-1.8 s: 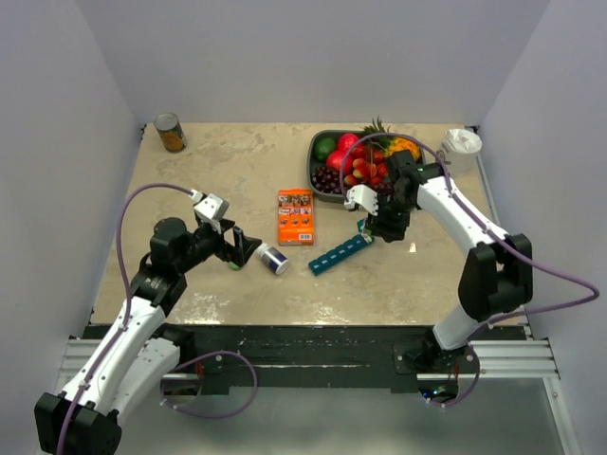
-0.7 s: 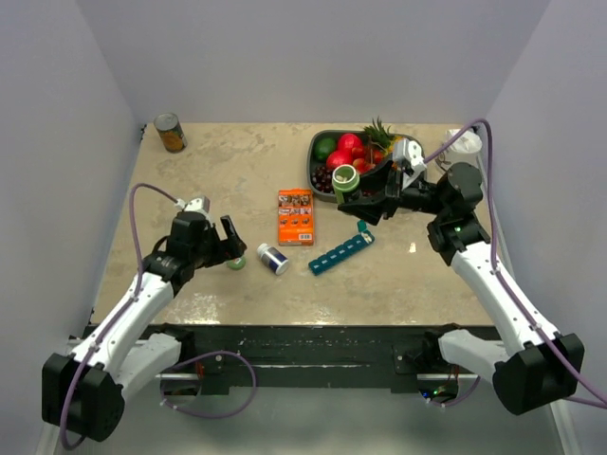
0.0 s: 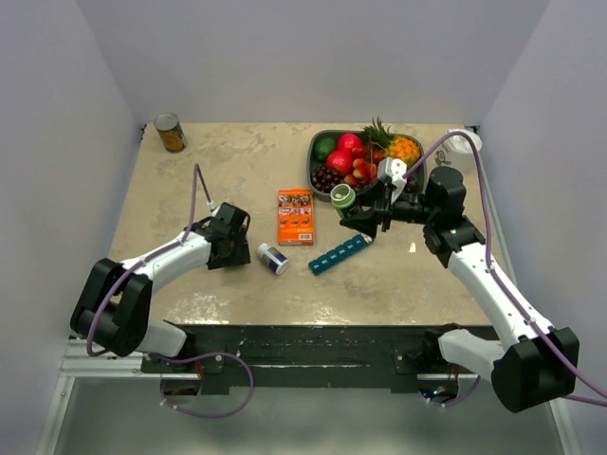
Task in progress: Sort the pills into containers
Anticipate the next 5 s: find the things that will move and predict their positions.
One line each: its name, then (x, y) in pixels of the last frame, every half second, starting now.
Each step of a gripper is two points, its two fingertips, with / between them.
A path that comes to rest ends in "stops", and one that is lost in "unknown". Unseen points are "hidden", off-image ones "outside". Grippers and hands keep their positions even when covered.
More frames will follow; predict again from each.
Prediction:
green pill bottle: (345, 202) (347, 202) (347, 205) (348, 220) (351, 230) (346, 238) (345, 238) (344, 244) (342, 251) (339, 255) (337, 254)
green bottle cap: hidden (236, 262) (234, 258) (283, 233) (320, 231) (332, 229) (334, 233) (334, 239) (331, 247) (328, 252) (326, 250)
robot's left gripper: (223, 264)/(243, 261) (225, 261)/(245, 259) (226, 254)/(243, 254) (278, 234)/(289, 237) (317, 232)/(325, 235) (327, 227)/(335, 230) (327, 234)/(336, 237) (328, 236)/(337, 240) (327, 249)/(334, 256) (319, 245)/(330, 259) (303, 235)/(319, 251)
robot's right gripper: (341, 219)/(345, 201) (343, 219)/(347, 201) (343, 222)/(347, 204) (346, 237)/(349, 219) (351, 245)/(353, 228) (348, 254)/(350, 236) (346, 257)/(347, 239) (347, 257)/(349, 239) (348, 272)/(347, 255) (341, 270)/(340, 252) (341, 270)/(339, 252)

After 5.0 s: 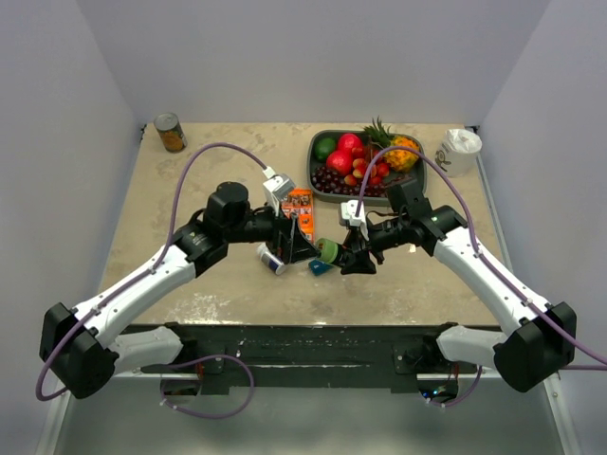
green pill bottle: (337, 254) (336, 254) (339, 251) (339, 250) (338, 257) (335, 264) (333, 259) (340, 247) (348, 235) stops
green bottle cap: (326, 250) (324, 250) (328, 247) (328, 246) (328, 253) (325, 259) (321, 253) (329, 241) (337, 230) stops
robot's left gripper: (305, 235)/(320, 252) (290, 228)/(306, 243) (308, 240)/(322, 247) (317, 242)/(329, 247) (322, 247)/(329, 255) (324, 247)/(324, 269) (307, 231)/(313, 264) (291, 230)/(308, 236) (309, 232)/(328, 227) (315, 236)/(336, 230) (324, 236)/(345, 232)
robot's right gripper: (341, 270)/(339, 252) (341, 270)/(340, 251) (342, 266)/(342, 248) (342, 265)/(341, 247) (342, 271)/(341, 253) (338, 283)/(334, 268) (336, 275)/(332, 259) (348, 255)/(350, 236) (354, 246)/(358, 227) stops

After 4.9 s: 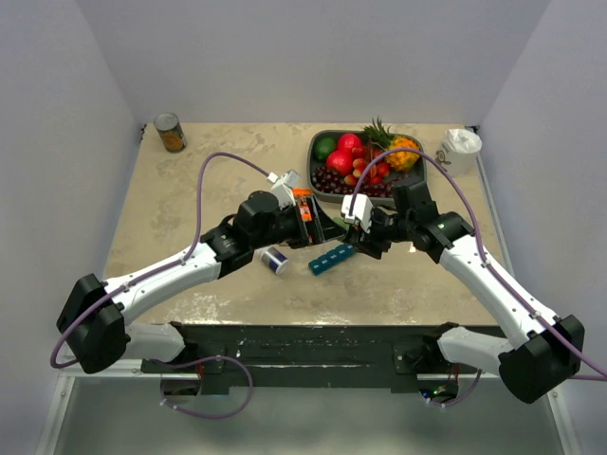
green pill bottle: (350, 232) (350, 234) (349, 237) (343, 260) (336, 262) (336, 259) (339, 256) (340, 258) (341, 261) (338, 264) (332, 265)
green bottle cap: (340, 227) (340, 229) (340, 233) (334, 255) (326, 257) (326, 255) (329, 253) (330, 255) (331, 258) (327, 259) (321, 261)
robot's left gripper: (323, 236)/(345, 232) (327, 236)/(345, 233) (333, 238)/(345, 238) (328, 258)/(334, 269) (312, 239)/(322, 261) (302, 237)/(314, 258) (315, 249)/(327, 256) (326, 252)/(333, 256) (329, 252)/(336, 257) (324, 258)/(325, 273) (315, 236)/(321, 268)
robot's right gripper: (353, 247)/(357, 228) (352, 249)/(356, 230) (352, 253)/(356, 234) (347, 280)/(347, 264) (340, 278)/(338, 262) (341, 277)/(339, 260) (343, 272)/(342, 254) (344, 271)/(343, 253) (345, 271)/(345, 253) (338, 285)/(334, 270) (335, 283)/(330, 268)

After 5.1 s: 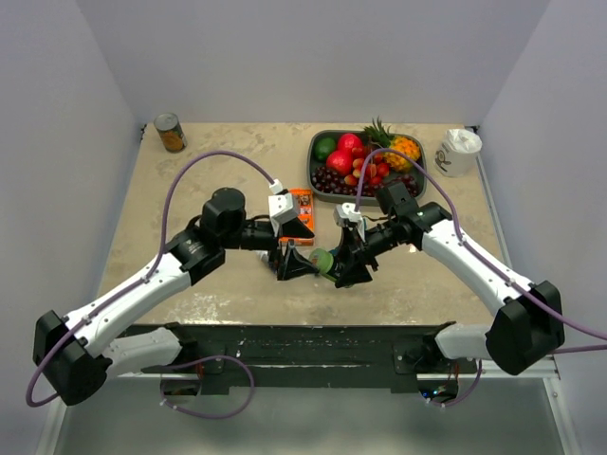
green pill bottle: (331, 265) (335, 263) (340, 252) (344, 244) (345, 262) (338, 264) (342, 257) (345, 251) stops
green bottle cap: (321, 261) (325, 259) (331, 248) (335, 240) (337, 256) (329, 259) (332, 252) (336, 247) stops
robot's left gripper: (313, 236)/(319, 268) (285, 229)/(301, 254) (312, 241)/(329, 241) (327, 239)/(338, 239) (334, 251)/(340, 261) (325, 240)/(332, 266) (287, 224)/(304, 246) (308, 240)/(326, 239) (320, 238)/(341, 235) (321, 239)/(343, 236) (323, 238)/(346, 236)
robot's right gripper: (335, 283)/(330, 267) (341, 279)/(338, 261) (346, 258)/(348, 238) (347, 258)/(348, 239) (347, 278)/(347, 261) (338, 285)/(336, 268) (342, 278)/(340, 260) (350, 262)/(352, 243) stops

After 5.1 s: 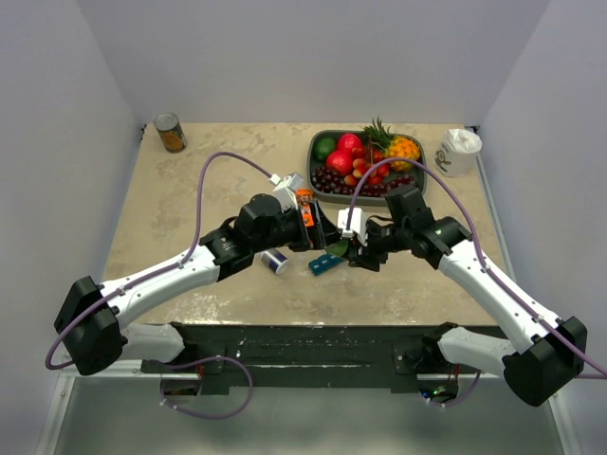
green pill bottle: (345, 248) (345, 249) (344, 253) (341, 260) (339, 267) (341, 255) (341, 256) (341, 258) (337, 263) (339, 261) (345, 257)
green bottle cap: (337, 245) (337, 246) (335, 250) (333, 256) (331, 261) (333, 251) (333, 252) (333, 253) (329, 258) (331, 257) (336, 254)
robot's left gripper: (323, 238)/(346, 236) (327, 237)/(351, 236) (328, 239)/(346, 238) (335, 250)/(346, 256) (335, 237)/(344, 264) (310, 230)/(325, 242) (325, 249)/(343, 251) (332, 248)/(343, 253) (326, 250)/(332, 273) (294, 231)/(311, 251) (311, 252)/(330, 251)
robot's right gripper: (349, 262)/(350, 243) (349, 263)/(350, 243) (348, 263)/(350, 244) (345, 278)/(345, 261) (339, 284)/(336, 268) (344, 271)/(344, 253) (346, 265)/(347, 247) (345, 266)/(347, 248) (338, 283)/(335, 266) (341, 279)/(339, 261) (347, 272)/(347, 254)

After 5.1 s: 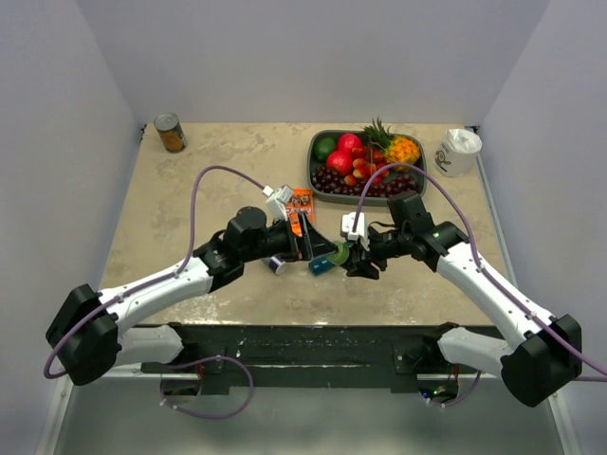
green pill bottle: (346, 256) (346, 256) (345, 261) (340, 272) (336, 274) (336, 271) (336, 272) (310, 260) (253, 230) (196, 201) (175, 191)
green bottle cap: (338, 253) (338, 253) (337, 257) (332, 267) (328, 269) (328, 267) (328, 266) (304, 256) hidden hidden hidden
robot's left gripper: (318, 249)/(337, 248) (333, 245)/(349, 245) (334, 251)/(347, 255) (329, 260)/(331, 286) (310, 239)/(322, 273) (326, 253)/(338, 275) (332, 262)/(339, 274) (295, 246)/(307, 255) (181, 181)/(199, 179) (168, 179)/(184, 176) (159, 185)/(185, 179)
robot's right gripper: (347, 272)/(348, 254) (347, 272)/(348, 254) (347, 274)/(348, 256) (342, 292)/(338, 275) (341, 289)/(337, 272) (341, 288)/(338, 271) (341, 287)/(338, 270) (346, 279)/(347, 246) (355, 269)/(361, 237) (357, 267)/(364, 235) (358, 266)/(365, 234)

